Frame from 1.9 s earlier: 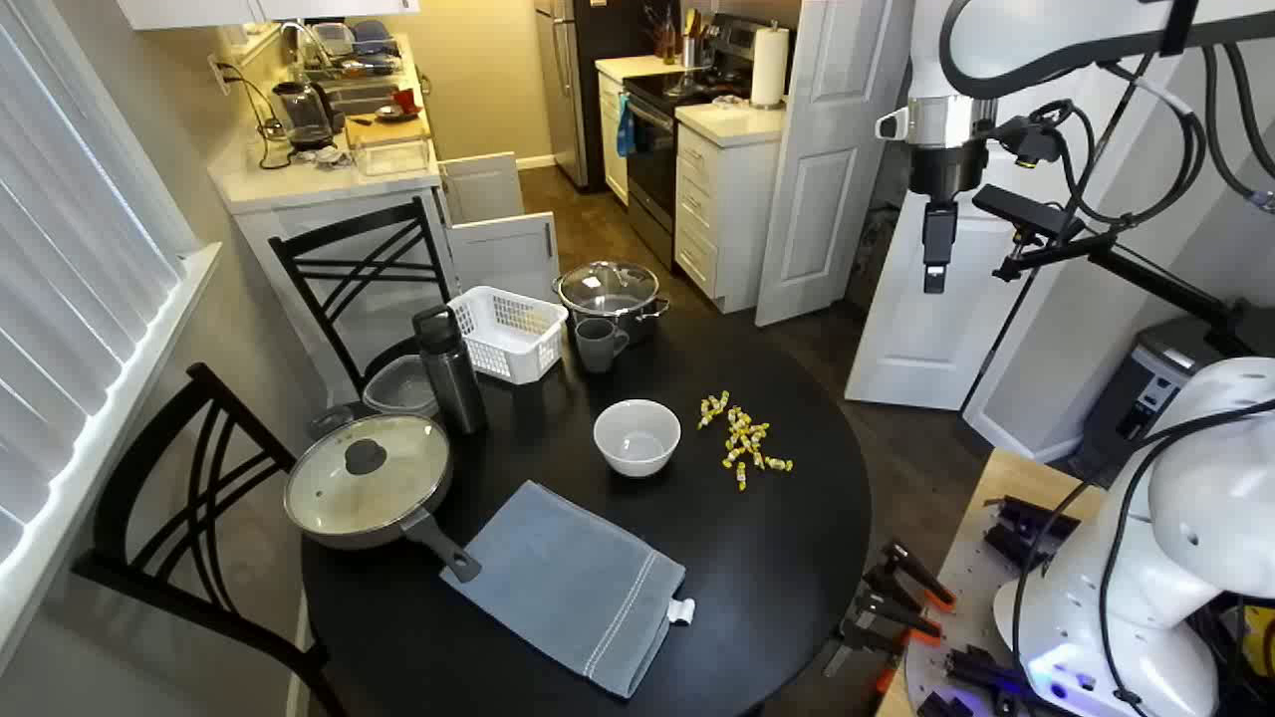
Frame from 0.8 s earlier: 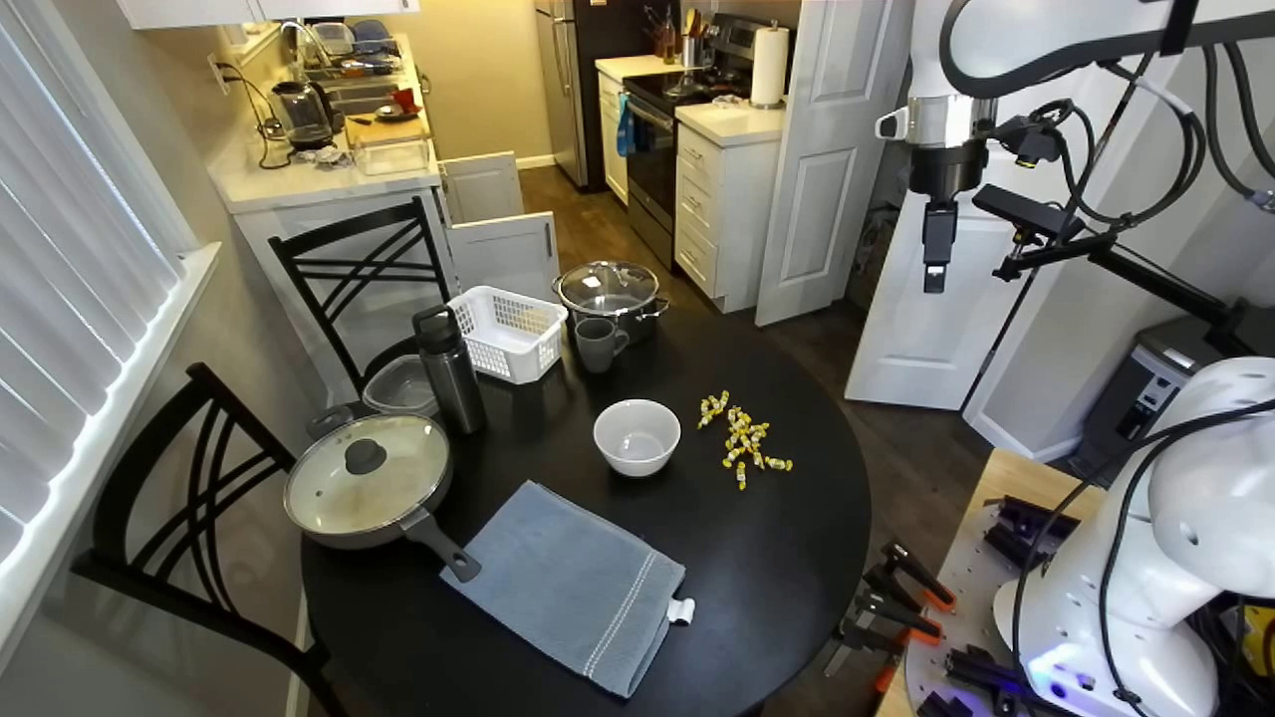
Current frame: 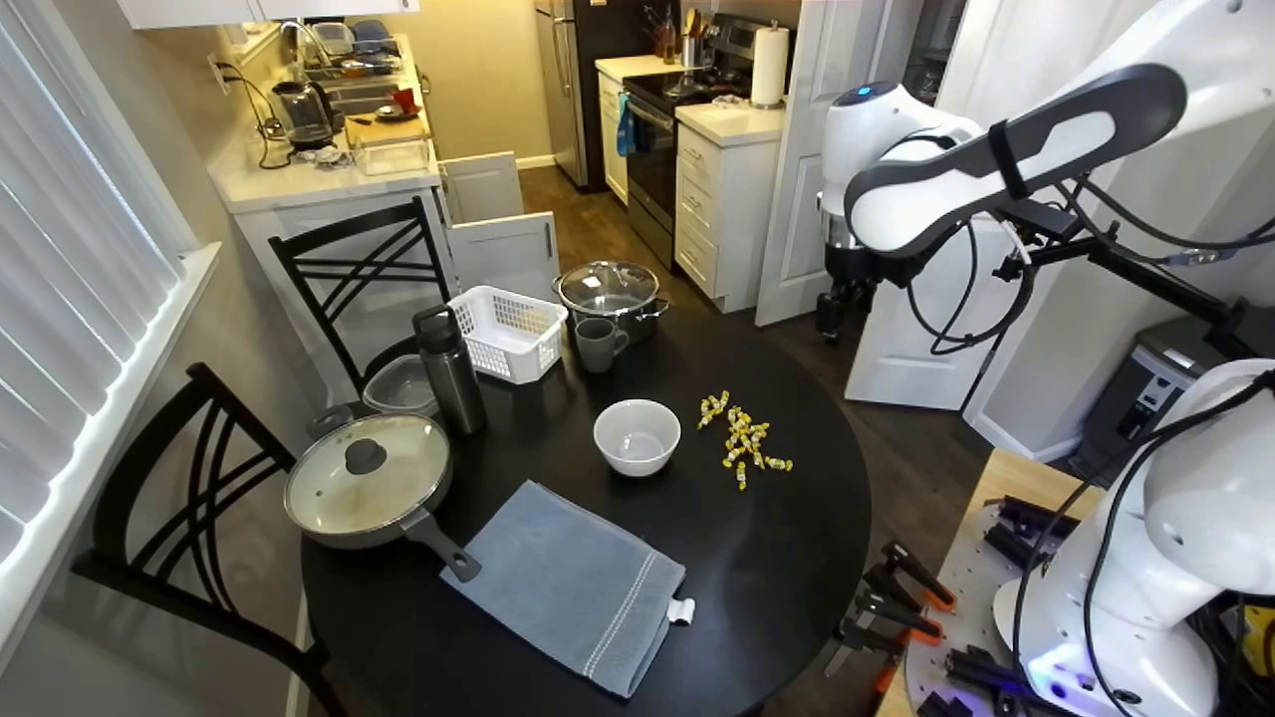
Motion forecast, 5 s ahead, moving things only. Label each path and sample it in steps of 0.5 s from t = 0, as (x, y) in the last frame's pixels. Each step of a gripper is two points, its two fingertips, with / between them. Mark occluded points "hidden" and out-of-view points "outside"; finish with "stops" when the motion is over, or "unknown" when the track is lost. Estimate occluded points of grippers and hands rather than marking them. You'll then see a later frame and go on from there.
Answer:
yellow wrapped candy: (741, 474) (741, 474) (741, 474) (741, 474) (741, 474) (741, 474) (741, 474) (745, 473) (747, 469) (728, 440) (698, 409)
gripper: (865, 311)/(836, 342) (866, 344)/(835, 374) (850, 346)/(817, 373) (798, 422)/(758, 436) (782, 471)/(740, 481) (774, 478)/(733, 487) (766, 472)/(731, 478) (756, 476)/(742, 478) (751, 475)/(744, 476) (736, 443)/(729, 445) (694, 407)/(687, 408)

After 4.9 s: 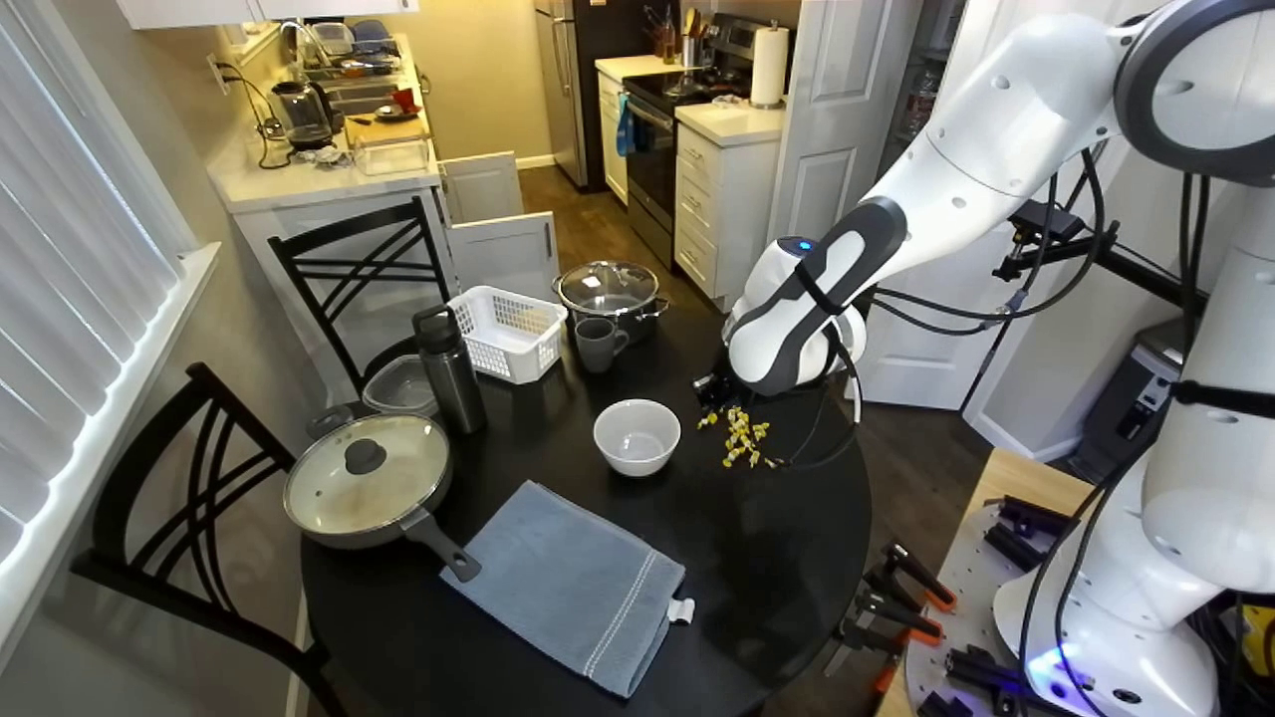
yellow wrapped candy: (711, 408) (663, 412) (651, 423) (642, 434) (635, 442) stops
gripper: (710, 412)/(703, 414) (664, 407)/(657, 408) (664, 409)/(643, 412) (713, 379)/(676, 384) (755, 405)/(716, 412) (765, 436)/(723, 441) (775, 447)/(731, 448) (770, 459)/(736, 458) (763, 458)/(750, 457) (755, 459)/(753, 459) (741, 451)/(739, 451)

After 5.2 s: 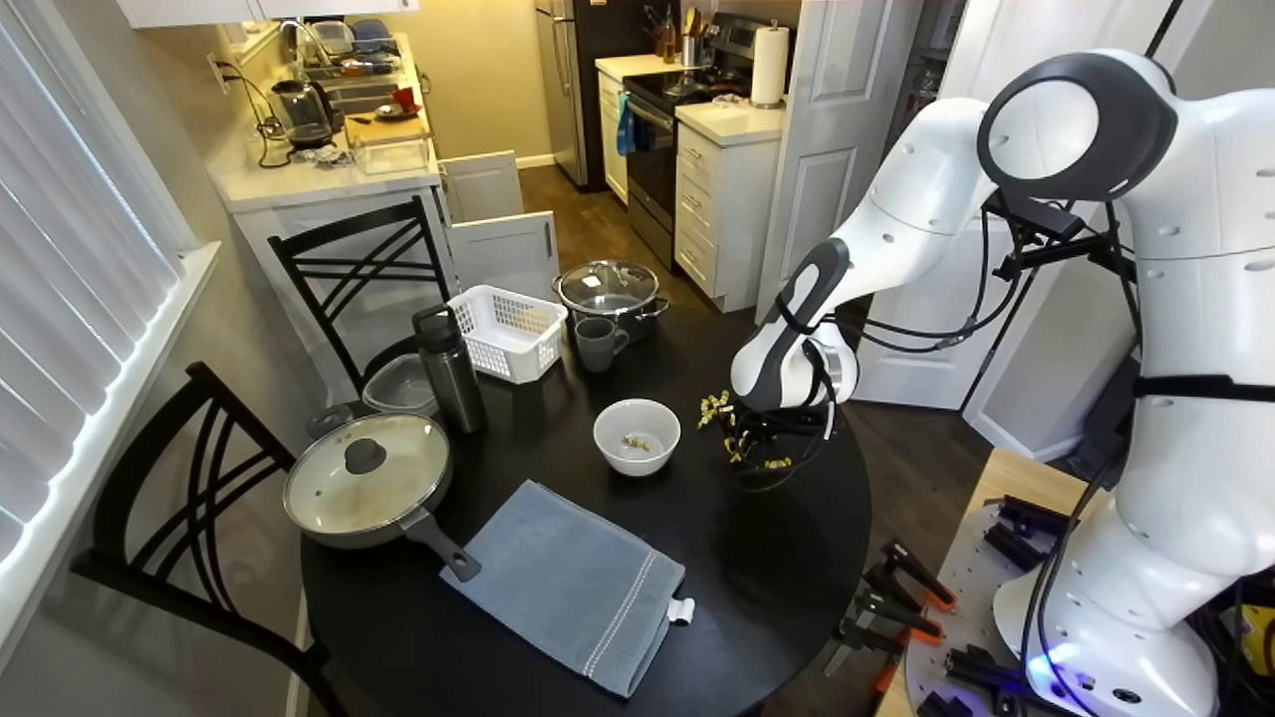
yellow wrapped candy: (745, 448) (742, 450) (741, 450) (741, 450) (740, 449) (738, 448) (738, 432) (725, 402) (671, 396) (649, 437) (645, 450)
gripper: (743, 450)/(733, 448) (764, 461)/(733, 455) (781, 460)/(737, 452) (773, 461)/(729, 453) (759, 461)/(727, 455) (743, 457)/(732, 455) (745, 447)/(734, 445) (728, 408)/(717, 406) (672, 401)/(661, 398) (665, 408)/(639, 399) (715, 378)/(672, 365)

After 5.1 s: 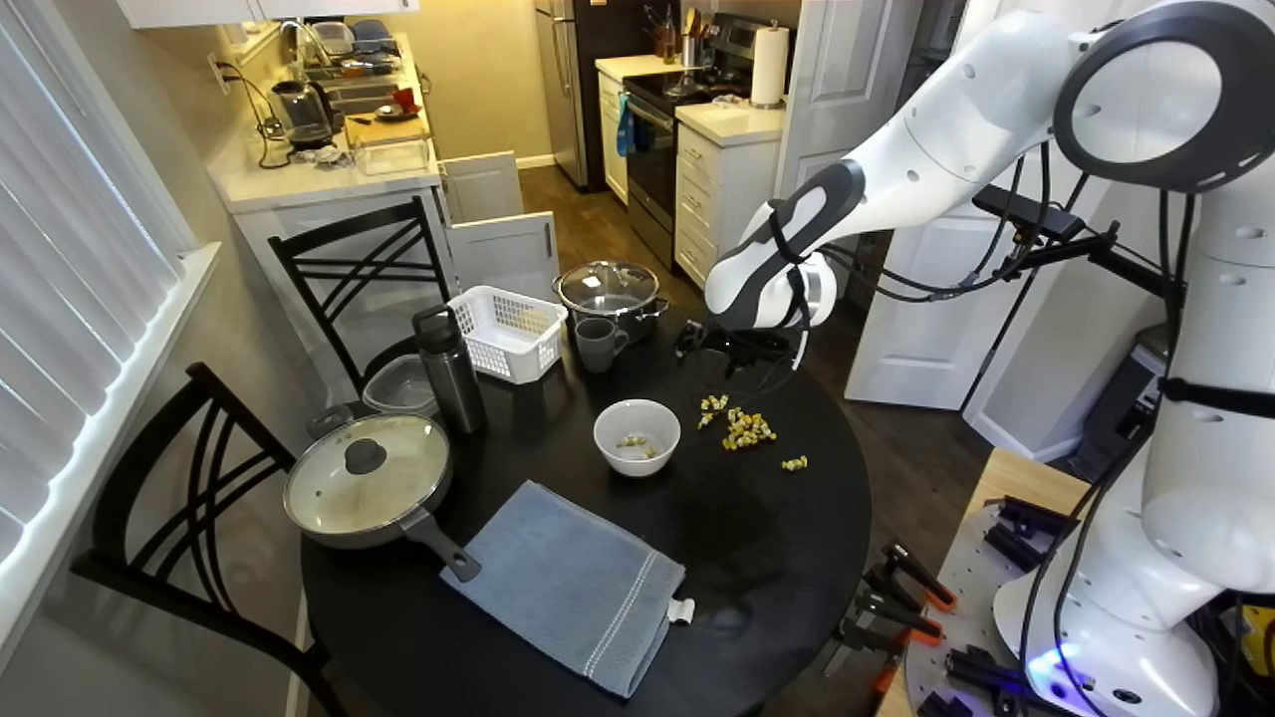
yellow wrapped candy: (735, 442) (735, 442) (735, 442) (735, 442) (735, 442) (735, 442) (735, 440) (733, 437) (727, 416) (704, 396) (661, 397)
gripper: (725, 376)/(681, 365) (762, 397)/(717, 390) (777, 435)/(731, 431) (784, 447)/(740, 441) (775, 448)/(732, 438) (762, 449)/(721, 434) (745, 445)/(723, 436) (735, 441)/(727, 437) (729, 422)/(721, 419) (708, 398)/(699, 395) (658, 400)/(649, 397)

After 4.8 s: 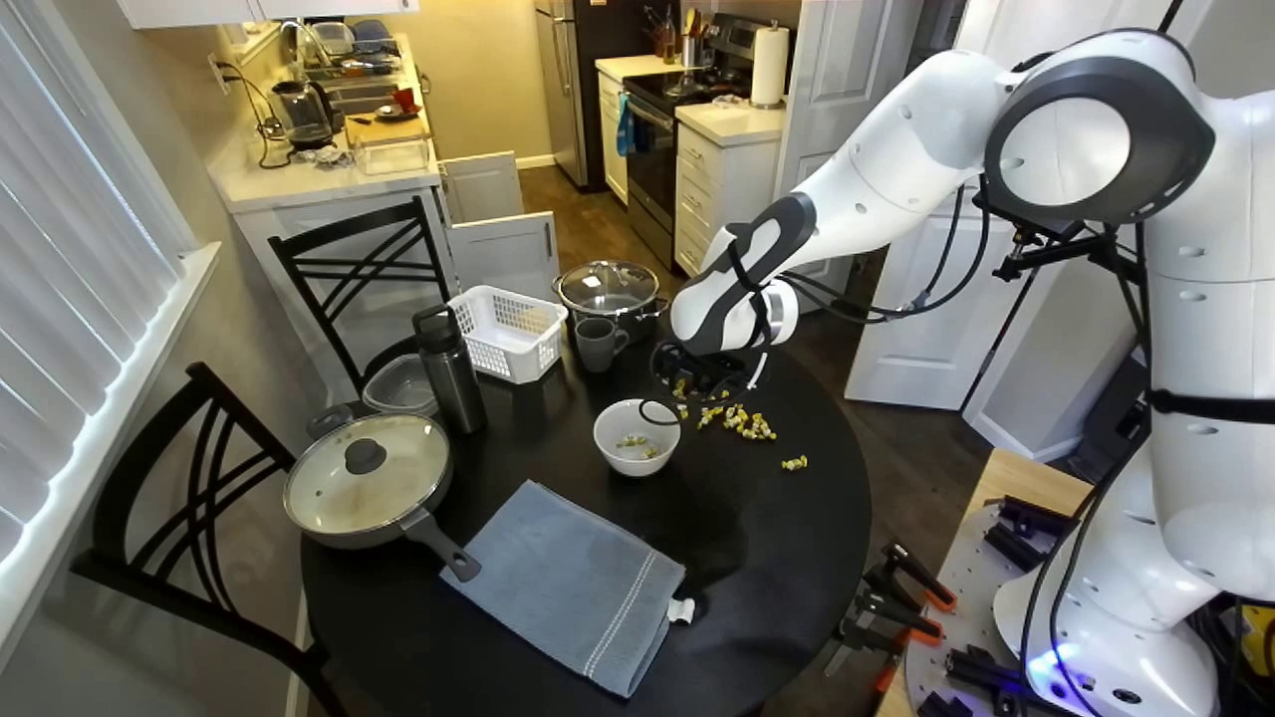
yellow wrapped candy: (679, 392) (637, 405) (632, 448) stops
yellow wrapped candy: (739, 418) (739, 418) (739, 418) (739, 418) (739, 418) (739, 418) (739, 418) (737, 413) (734, 408) (729, 402) (694, 393)
gripper: (681, 397)/(672, 394) (637, 408)/(627, 404) (648, 410)/(619, 399) (703, 380)/(659, 368) (760, 393)/(716, 383) (777, 424)/(735, 413) (776, 434)/(735, 424) (764, 436)/(736, 429) (747, 435)/(739, 433) (729, 411)/(729, 411) (700, 387)/(700, 387)

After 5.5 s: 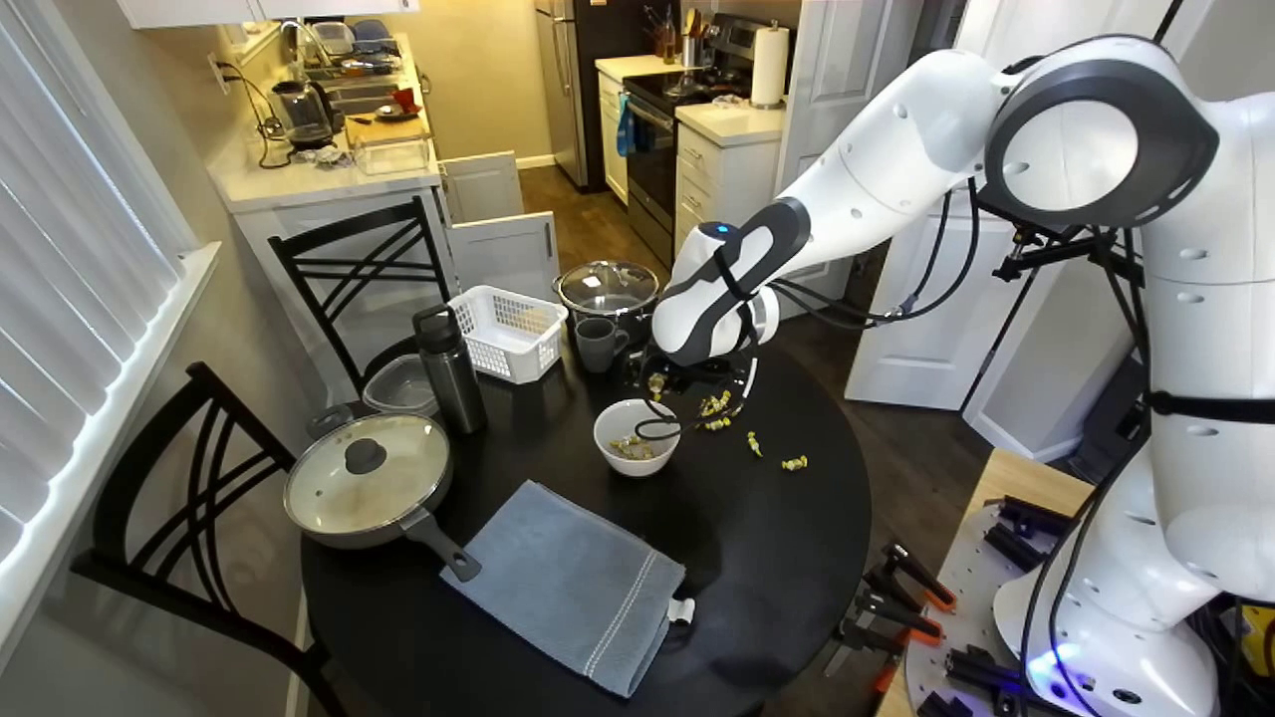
yellow wrapped candy: (657, 384) (637, 416) (635, 434) stops
yellow wrapped candy: (707, 410) (707, 410) (707, 410) (707, 410) (707, 410) (707, 410) (707, 409) (705, 405) (703, 402) (697, 394) (689, 382)
gripper: (649, 397)/(649, 397) (640, 407)/(628, 405) (658, 397)/(624, 393) (694, 376)/(650, 369) (734, 390)/(690, 382) (744, 414)/(702, 407) (738, 415)/(698, 405) (728, 418)/(692, 408) (712, 412)/(695, 408) (706, 406)/(692, 402) (684, 378)/(669, 373)

